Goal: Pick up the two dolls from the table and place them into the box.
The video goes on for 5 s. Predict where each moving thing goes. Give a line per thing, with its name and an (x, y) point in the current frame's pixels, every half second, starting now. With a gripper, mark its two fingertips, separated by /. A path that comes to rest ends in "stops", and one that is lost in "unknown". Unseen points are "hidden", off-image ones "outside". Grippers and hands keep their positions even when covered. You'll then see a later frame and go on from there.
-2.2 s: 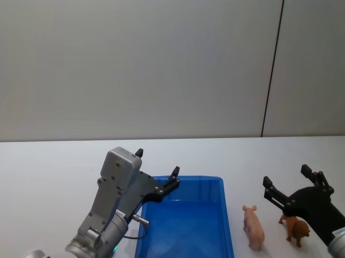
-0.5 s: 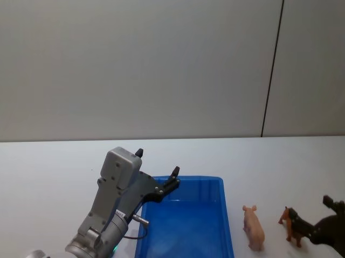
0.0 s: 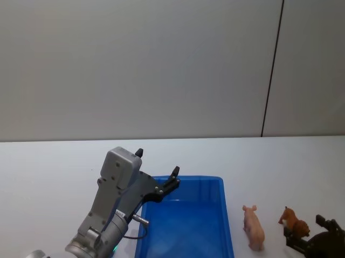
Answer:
brown toy lion: (294, 226) (293, 223) (292, 217) (275, 188) (239, 179) (181, 207) (174, 229) (176, 232) stops
pink toy pig: (254, 228) (254, 228) (254, 228) (254, 228) (254, 228) (254, 228) (254, 228) (254, 228) (254, 228) (254, 228) (254, 220)
right gripper: (286, 229)/(318, 217) (282, 227)/(310, 219) (282, 221)/(305, 219) (265, 193)/(289, 190) (230, 181)/(250, 172) (195, 190)/(215, 174) (209, 190)/(235, 170) (222, 201)/(249, 182) (233, 216)/(259, 199) (243, 230)/(269, 215) (248, 227)/(269, 215)

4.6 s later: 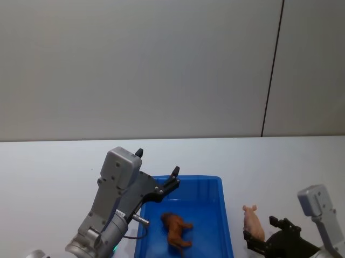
pink toy pig: (254, 228) (254, 218) (254, 205) (228, 219) (203, 233) (194, 240) stops
left gripper: (141, 150)/(177, 168) (141, 150)/(177, 168) (141, 150)/(177, 168) (141, 150)/(177, 168) (141, 150)/(177, 168) (141, 150)/(177, 168) (141, 150)/(177, 168) (133, 154)/(170, 171) (110, 175)/(146, 191) (89, 205)/(123, 218) (85, 226)/(118, 238)
right gripper: (245, 233)/(271, 218) (248, 225)/(268, 214) (251, 214)/(265, 207) (223, 204)/(241, 192) (196, 193)/(216, 177) (196, 186)/(220, 166) (224, 183)/(251, 163) (245, 183)/(274, 164) (252, 184)/(281, 165) (255, 184)/(284, 165) (256, 184)/(285, 165)

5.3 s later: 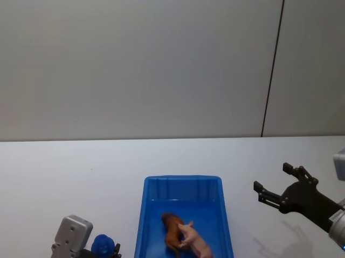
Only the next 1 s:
round blue toy: (103, 246) (103, 246) (107, 227)
left gripper: (86, 233)/(118, 245) (94, 235)/(116, 243) (99, 217)/(118, 225)

